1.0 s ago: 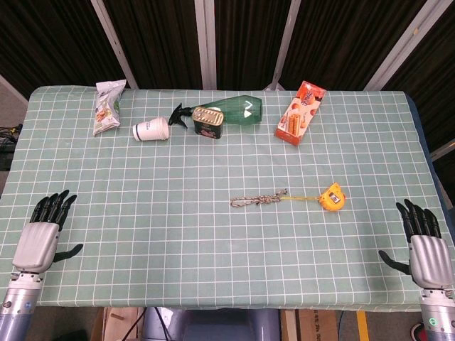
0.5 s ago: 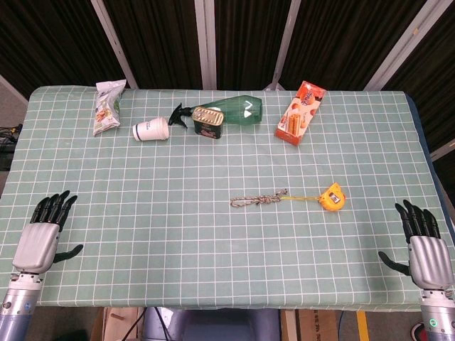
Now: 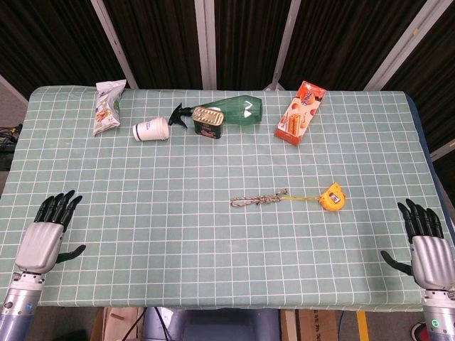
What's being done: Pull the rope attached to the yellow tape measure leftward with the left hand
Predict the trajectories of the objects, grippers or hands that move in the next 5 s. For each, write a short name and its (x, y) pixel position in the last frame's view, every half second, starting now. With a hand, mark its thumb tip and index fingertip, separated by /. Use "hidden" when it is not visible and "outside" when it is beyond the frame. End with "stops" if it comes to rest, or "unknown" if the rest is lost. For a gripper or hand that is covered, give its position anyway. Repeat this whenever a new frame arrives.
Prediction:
yellow tape measure: (332, 198) (332, 198) (332, 198) (332, 198) (332, 198) (332, 198) (332, 198) (332, 198) (331, 198) (322, 198) (295, 199)
braided knotted rope: (259, 199) (259, 199) (259, 199) (259, 199) (259, 199) (259, 199) (259, 199) (259, 199) (259, 198) (248, 197) (220, 197)
left robot hand: (85, 247)/(81, 197) (105, 228)/(113, 187) (160, 206)/(171, 181) (199, 200)/(207, 185) (216, 205)/(223, 194) (227, 206)/(233, 198) (233, 206)/(238, 199) (234, 204)/(238, 200) (234, 201)/(237, 198) (220, 199)/(223, 195) (191, 198)/(194, 194)
right robot hand: (382, 252)/(398, 204) (385, 248)/(406, 200) stops

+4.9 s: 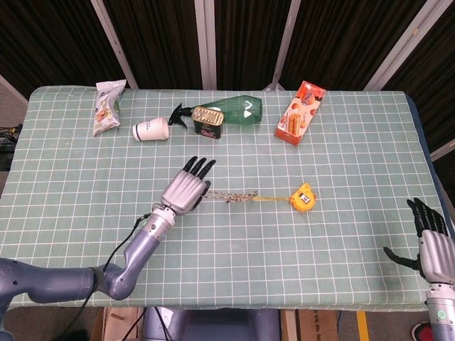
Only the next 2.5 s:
yellow tape measure: (303, 199) (262, 201) (207, 203) (171, 203) (164, 202) (164, 202)
braided knotted rope: (228, 196) (186, 198) (128, 194) (92, 192) (91, 200) (93, 202)
left robot hand: (200, 198)/(203, 194) (155, 199)/(158, 195) (96, 192)/(97, 188) (57, 189)/(58, 185) (50, 204)/(45, 169) (63, 229)/(51, 178)
right robot hand: (384, 248)/(407, 200) (382, 249)/(405, 201) (379, 249)/(400, 201) (378, 249)/(398, 202) (378, 249)/(398, 202) (374, 253)/(389, 204)

